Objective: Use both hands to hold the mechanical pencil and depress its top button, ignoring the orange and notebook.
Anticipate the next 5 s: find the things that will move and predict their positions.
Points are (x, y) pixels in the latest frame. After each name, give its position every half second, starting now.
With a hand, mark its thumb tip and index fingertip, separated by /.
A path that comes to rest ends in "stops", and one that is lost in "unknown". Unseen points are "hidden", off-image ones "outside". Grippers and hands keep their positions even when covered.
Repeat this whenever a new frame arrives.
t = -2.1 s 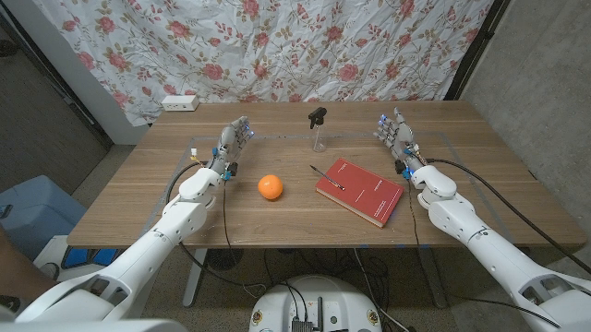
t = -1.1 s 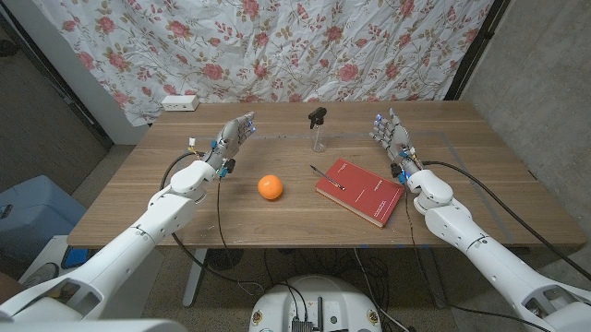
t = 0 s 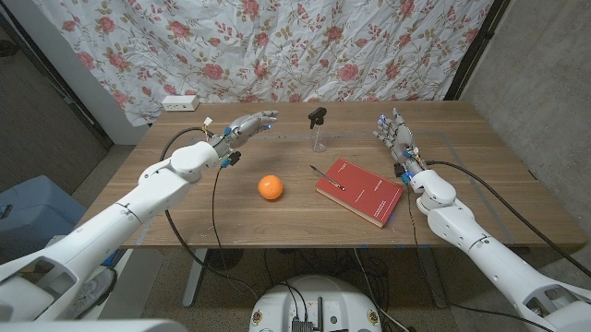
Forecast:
left hand: (270, 127)/(277, 112) (284, 127)/(288, 115) (292, 133)/(296, 120) (295, 140)/(300, 126) (297, 146)/(306, 131) (300, 150)/(311, 136) (303, 155)/(315, 140) (306, 160)/(319, 145) (309, 164)/(323, 150) (312, 168)/(325, 155) (313, 171)/(327, 159)
right hand: (382, 117)/(395, 109) (383, 119)/(395, 110) (386, 120)/(399, 111) (388, 120)/(401, 113) (388, 120)/(402, 113) (390, 121)/(403, 114) (392, 121)/(405, 114) (394, 121)/(408, 114) (397, 121)/(410, 115) stops

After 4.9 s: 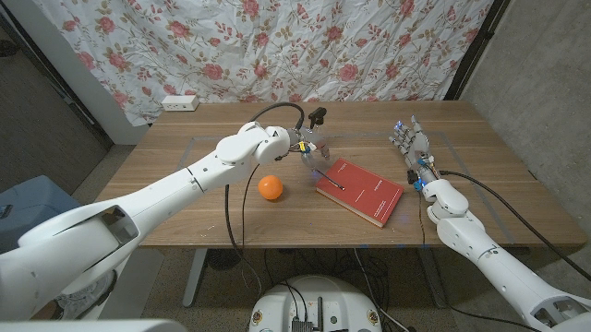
black mechanical pencil: (327, 177) (327, 177) (327, 177) (327, 177) (327, 177) (327, 177) (326, 176) (326, 176) (324, 174) (322, 170) (320, 167)
left hand: (313, 171)/(327, 159) (315, 172)/(327, 161) (315, 172)/(326, 164) (314, 172)/(323, 166) (312, 172)/(320, 167) (312, 171)/(319, 167) (312, 170)/(318, 166) (312, 169)/(318, 165) (311, 166)/(316, 163) (308, 164)/(313, 159) (305, 163)/(310, 159)

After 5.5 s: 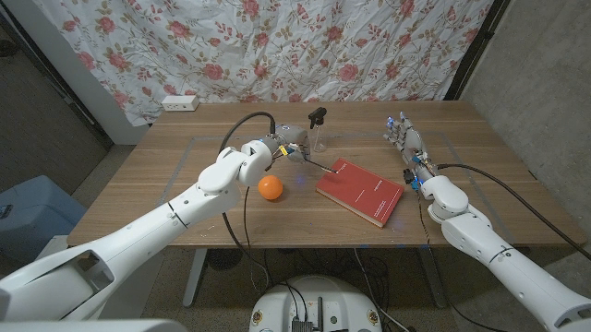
black mechanical pencil: (318, 164) (318, 160) (321, 157) (326, 153) (330, 149) (332, 147) (333, 142) (335, 140) stops
left hand: (303, 161)/(307, 158) (304, 159)/(308, 156) (306, 158)/(309, 154) (310, 156)/(313, 152) (315, 154)/(316, 149) (319, 152)/(319, 148) (320, 150)/(319, 146) (323, 149)/(322, 144) stops
right hand: (390, 119)/(402, 113) (387, 119)/(397, 113) (386, 118)/(396, 113) (384, 119)/(392, 116) (380, 133)/(382, 113) (380, 128)/(379, 108) (378, 119)/(377, 105) (377, 121)/(376, 104) (373, 126)/(371, 108) (368, 131)/(365, 111) (363, 135)/(360, 115)

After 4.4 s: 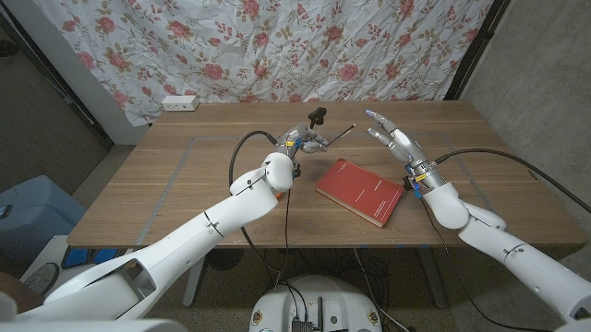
right hand: (368, 130)/(366, 111) (364, 134)/(361, 115) (361, 136)/(358, 116) (358, 138)/(354, 118) stops

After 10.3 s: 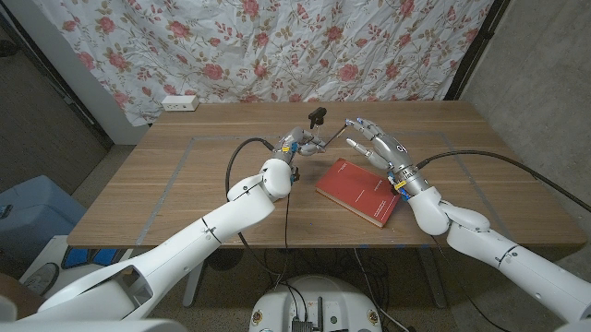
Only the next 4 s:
right hand: (347, 140)/(345, 121) (347, 141)/(345, 121) (346, 141)/(345, 122) (346, 141)/(345, 122) (347, 139)/(345, 121) (349, 138)/(347, 120) (352, 135)/(350, 120) (358, 132)/(355, 118) (365, 128)/(362, 115)

